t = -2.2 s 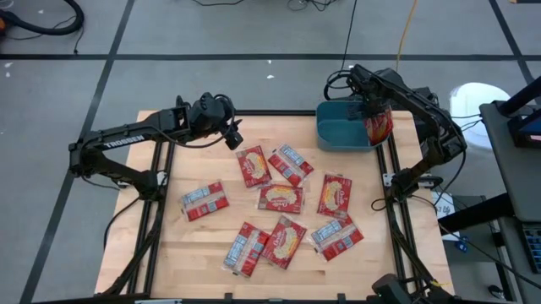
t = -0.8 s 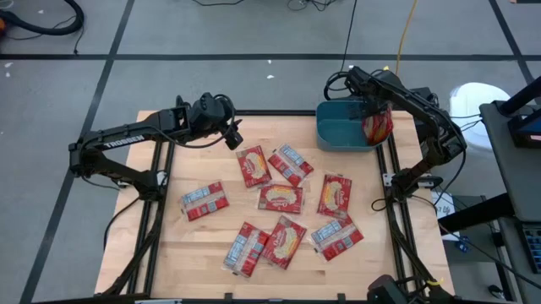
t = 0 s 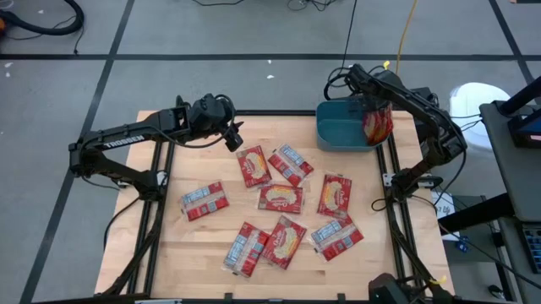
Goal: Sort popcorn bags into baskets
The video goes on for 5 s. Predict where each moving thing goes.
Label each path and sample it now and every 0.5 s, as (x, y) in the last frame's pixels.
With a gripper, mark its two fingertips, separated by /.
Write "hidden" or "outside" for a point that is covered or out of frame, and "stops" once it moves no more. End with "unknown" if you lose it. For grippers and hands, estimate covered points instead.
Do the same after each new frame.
red popcorn bag: (375, 127) (365, 129) (343, 135) stops
red popcorn bag: (381, 124) (381, 124) (381, 125) (381, 125) (380, 126) (371, 126) (360, 126) (361, 127) (365, 127) (372, 126) (378, 125)
robot's left gripper: (237, 113)/(243, 122) (234, 109)/(240, 117) (229, 103)/(236, 110) (228, 109)/(235, 116) (229, 114)/(236, 120) (231, 117)/(238, 123) (231, 116)/(238, 123) (230, 115)/(237, 122) stops
robot's right gripper: (374, 106)/(378, 106) (369, 88)/(372, 88) (345, 110)/(348, 110) (334, 123)/(340, 122) (326, 130)/(336, 127) (321, 132)/(331, 129) (326, 130)/(336, 126) (343, 125)/(353, 120) (360, 116)/(372, 111) (375, 116)/(387, 110) (366, 118)/(378, 114)

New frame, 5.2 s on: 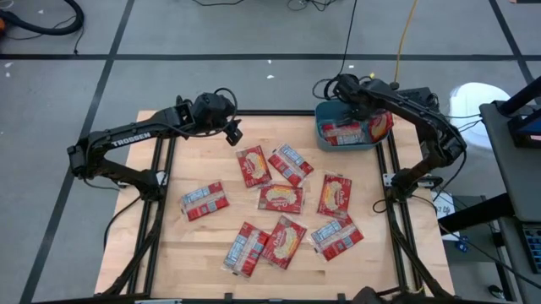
robot's right gripper: (352, 119)/(363, 115) (330, 131)/(340, 130) (332, 138)/(342, 137) (335, 137)/(345, 135) (338, 139)/(342, 138) (338, 133)/(338, 133) (339, 130)/(339, 130) (330, 129)/(340, 129) (328, 134)/(336, 132) (332, 133)/(332, 133) (331, 128)/(331, 128)

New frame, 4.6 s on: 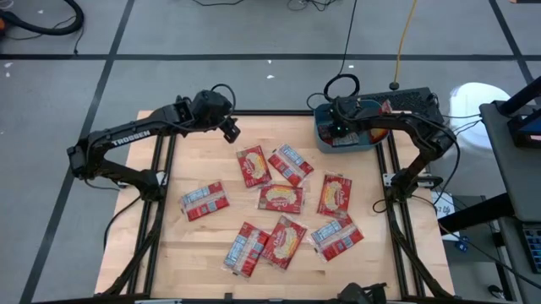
red popcorn bag: (340, 134) (339, 133) (336, 129) (331, 128) (326, 126) (320, 124) (318, 124) (315, 123) (315, 120) (317, 106) (313, 81)
robot's left gripper: (230, 112)/(236, 119) (229, 111)/(236, 118) (229, 111)/(236, 118) (232, 107)/(239, 114) (240, 102)/(247, 109) (276, 111)/(281, 117) (297, 125)/(303, 134) (304, 121)/(314, 130) (307, 120)/(316, 125) (311, 104)/(312, 105) (308, 75)/(309, 76)
robot's right gripper: (332, 133)/(332, 133) (330, 129)/(330, 129) (331, 122)/(331, 122) (325, 121)/(325, 121) (318, 120)/(318, 120) (317, 120)/(317, 120) (315, 118)/(315, 118) (314, 116)/(314, 116) (313, 116)/(313, 116) (321, 102)/(322, 102) (334, 81)/(334, 87)

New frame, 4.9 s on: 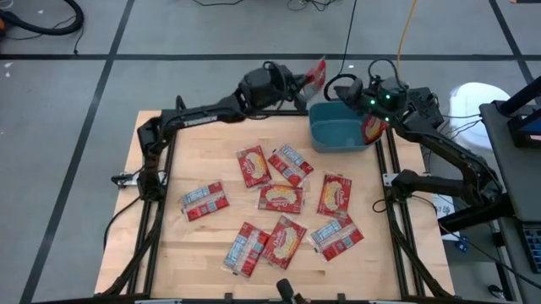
red popcorn bag: (314, 81) (309, 82) (305, 85) (304, 86) (307, 79) (315, 80) (338, 97) (355, 112) (364, 122) (368, 126) (368, 127)
robot's left gripper: (309, 76)/(309, 76) (304, 84)/(304, 85) (303, 90)/(303, 91) (305, 95)/(305, 95) (305, 92)/(307, 103) (266, 88)/(278, 102) (257, 97)/(264, 106) (261, 101)/(266, 109) stops
robot's right gripper: (334, 86)/(336, 91) (325, 75)/(324, 83) (314, 83)/(314, 91) (307, 85)/(307, 90) (310, 84)/(310, 84) (322, 81)/(322, 81) (346, 95)/(347, 95) (356, 106)/(357, 105) (367, 124)/(368, 123) stops

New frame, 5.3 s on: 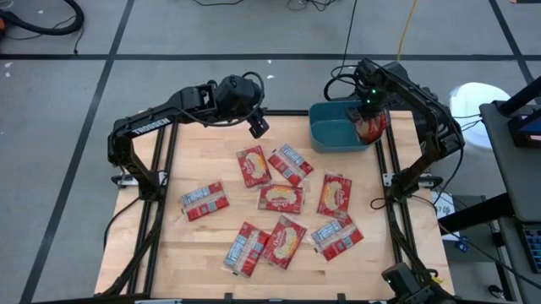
robot's left gripper: (260, 100)/(266, 108) (260, 100)/(265, 108) (260, 100)/(265, 108) (260, 100)/(265, 108) (261, 101)/(266, 109) (252, 100)/(258, 107) (229, 134)/(239, 141) (227, 176)/(237, 183) (235, 187)/(249, 192) (240, 181)/(255, 184) (246, 185)/(258, 186)
robot's right gripper: (366, 121)/(368, 120) (367, 122)/(369, 121) (368, 119)/(371, 118) (365, 117)/(376, 113) (374, 109)/(383, 102) (360, 110)/(371, 104) (332, 109)/(341, 104) (316, 112)/(324, 107) (315, 118)/(320, 111) (315, 127)/(318, 118) (317, 129)/(320, 119)

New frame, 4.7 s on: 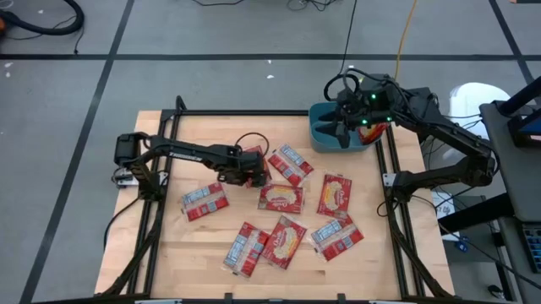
red popcorn bag: (255, 166) (254, 163) (251, 172) (252, 173) (253, 172) (258, 176) (259, 165) (262, 157) (268, 153) (269, 150) (268, 145)
robot's left gripper: (243, 183)/(256, 184) (248, 185)/(260, 187) (234, 189)/(239, 190) (230, 180)/(241, 187) (235, 187)/(245, 194) (237, 189)/(238, 190) (234, 164)/(234, 164) (236, 142)/(236, 142) (254, 128)/(254, 128) (255, 128)/(255, 128) (259, 126)/(259, 127)
robot's right gripper: (316, 128)/(319, 119) (318, 129)/(320, 119) (317, 129)/(320, 119) (317, 128)/(320, 117) (318, 129)/(321, 119) (318, 129)/(321, 119) (318, 128)/(322, 118) (286, 142)/(288, 135) (270, 144)/(274, 135) (269, 142)/(273, 136) (267, 144)/(267, 143)

